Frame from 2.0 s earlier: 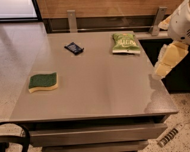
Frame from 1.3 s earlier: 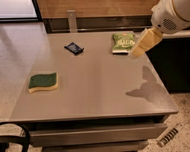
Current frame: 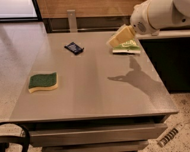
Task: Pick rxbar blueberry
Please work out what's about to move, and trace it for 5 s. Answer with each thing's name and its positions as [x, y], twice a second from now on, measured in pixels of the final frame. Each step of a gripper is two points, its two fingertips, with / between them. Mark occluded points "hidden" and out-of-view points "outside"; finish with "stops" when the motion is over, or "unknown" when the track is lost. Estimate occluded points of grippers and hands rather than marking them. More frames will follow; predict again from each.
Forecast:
robot gripper: [108, 45]/[134, 7] [95, 43]/[119, 11] [85, 44]/[109, 17] [77, 44]/[102, 22] [70, 42]/[96, 26] [70, 43]/[95, 27] [67, 45]/[93, 30] [67, 48]/[92, 33] [67, 50]/[91, 35] [66, 52]/[90, 37] [65, 54]/[89, 39]

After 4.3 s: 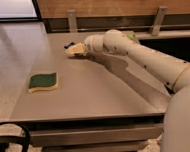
dark blue RXBAR blueberry bar: [74, 49] [74, 49] [75, 48] [75, 48] [74, 47] [75, 46] [76, 45] stops
robot gripper: [67, 52]/[91, 37] [66, 53]/[89, 38] [64, 55]/[87, 40] [64, 53]/[86, 40] [66, 50]/[83, 40] [71, 46]/[80, 41] [73, 45]/[78, 42] stops

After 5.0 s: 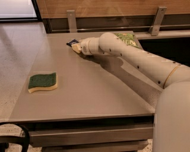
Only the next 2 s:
dark blue RXBAR blueberry bar: [76, 45] [76, 45] [76, 41] [77, 36] [77, 30]
robot gripper: [73, 45]/[78, 42] [73, 45]/[78, 42] [73, 41]/[78, 38] [73, 36]/[79, 32] [73, 31]/[79, 27]

